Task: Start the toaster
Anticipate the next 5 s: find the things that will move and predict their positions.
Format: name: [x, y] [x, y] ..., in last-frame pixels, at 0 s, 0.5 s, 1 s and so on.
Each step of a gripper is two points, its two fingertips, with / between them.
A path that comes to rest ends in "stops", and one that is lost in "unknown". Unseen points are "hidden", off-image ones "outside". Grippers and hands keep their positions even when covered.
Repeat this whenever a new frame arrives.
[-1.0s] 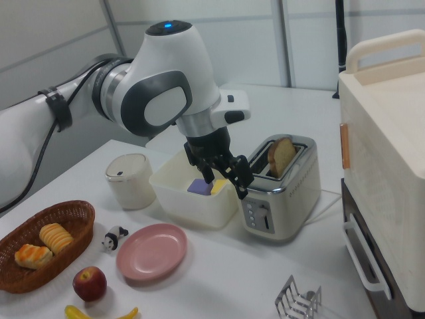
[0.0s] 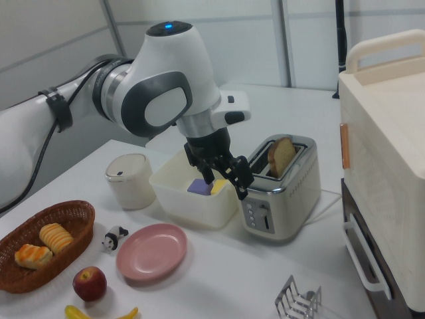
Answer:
bread slice: [282, 159] [282, 159] [282, 159] [282, 159] [282, 159] [282, 159] [282, 160] [282, 161] [282, 162] [283, 166] [284, 171]
toaster lever: [262, 212] [262, 212] [262, 212] [262, 212] [262, 212] [262, 212] [262, 213] [262, 213] [263, 215] [263, 219] [264, 224]
gripper: [243, 197]/[213, 183] [245, 195]/[214, 181] [260, 183]/[230, 172] [276, 169]/[247, 158] [254, 174]/[251, 173] [250, 184]/[250, 184] [256, 206]/[256, 206] [258, 219]/[258, 218] [258, 222]/[258, 222] [263, 223]/[263, 223] [266, 232]/[266, 232]

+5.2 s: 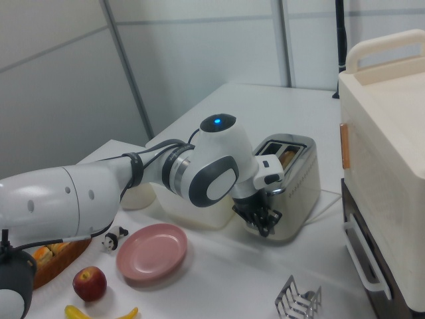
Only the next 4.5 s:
bread slice: [285, 173] [285, 173] [285, 173] [285, 171] [284, 167] [283, 162] stops
toaster lever: [265, 227] [265, 227] [265, 227] [265, 225] [264, 220] [263, 215] stops
gripper: [266, 234]/[266, 234] [267, 235]/[266, 235] [267, 235]/[266, 234] [269, 232]/[269, 232] [273, 217]/[272, 217] [261, 204]/[252, 201] [258, 197]/[227, 188] stops

